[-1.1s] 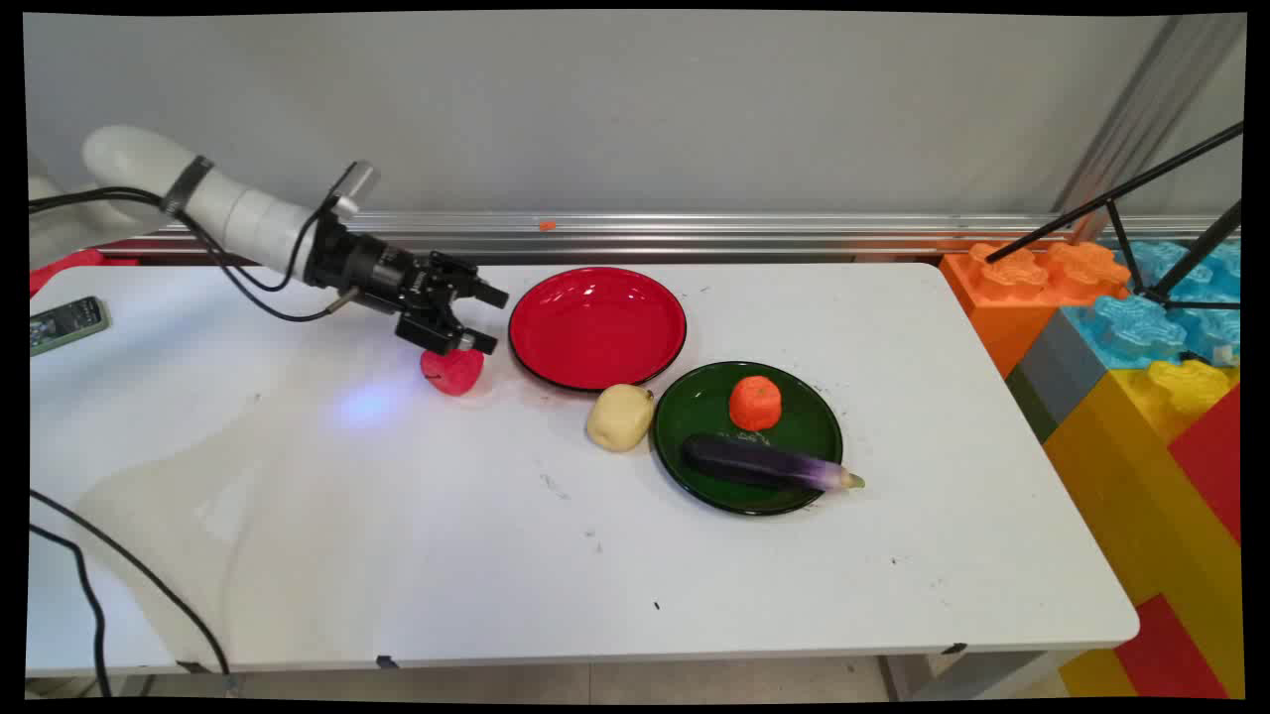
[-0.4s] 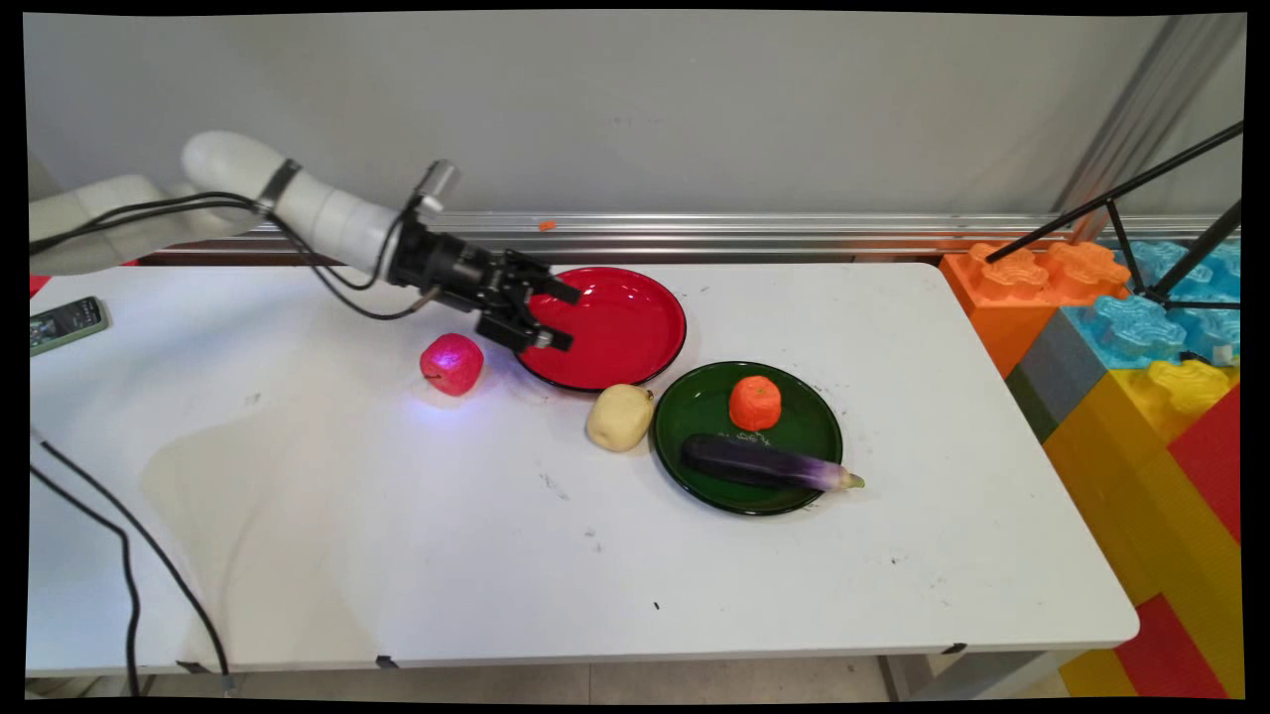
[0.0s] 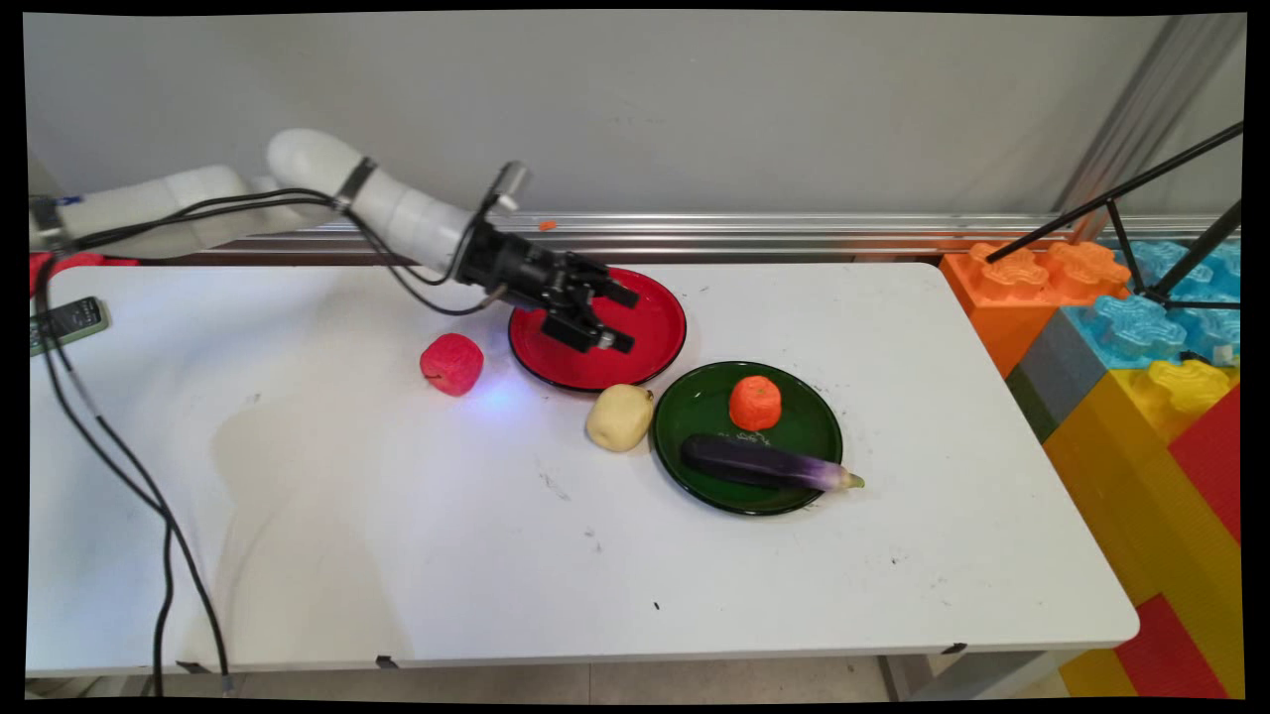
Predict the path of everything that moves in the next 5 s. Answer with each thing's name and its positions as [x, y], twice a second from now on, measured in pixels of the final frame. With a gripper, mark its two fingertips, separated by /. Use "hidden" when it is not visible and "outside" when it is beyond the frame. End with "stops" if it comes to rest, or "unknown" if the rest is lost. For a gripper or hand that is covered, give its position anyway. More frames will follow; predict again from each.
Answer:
orange tangerine: [754, 403] [754, 403] [754, 403] [754, 403] [754, 403] [755, 402] [757, 399] [754, 401] [747, 383] [733, 355] [675, 347]
black two-finger gripper: [631, 345]/[637, 301] [686, 360]/[688, 318] [717, 378]/[719, 336] [742, 396]/[744, 355] [758, 411]/[760, 371] [768, 416]/[768, 374] [771, 414]/[771, 374] [770, 411]/[767, 375] [764, 392]/[761, 358] [753, 361]/[753, 331] [692, 354]/[698, 325]

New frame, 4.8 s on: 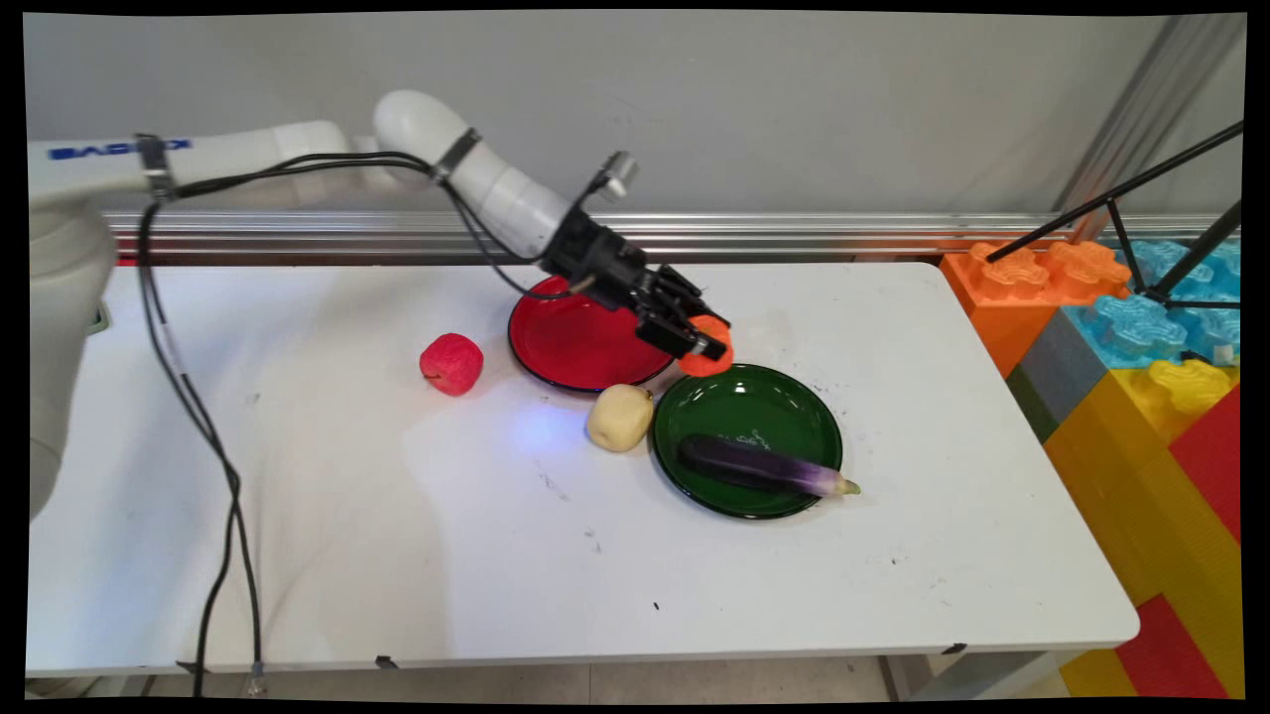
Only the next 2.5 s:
orange tangerine: [704, 345] [631, 350] [568, 369] [559, 387] [551, 404] [544, 420]
black two-finger gripper: [722, 353]/[726, 325] [648, 357]/[656, 327] [581, 379]/[593, 347] [572, 396]/[585, 364] [562, 414]/[576, 381] [554, 430]/[568, 397]

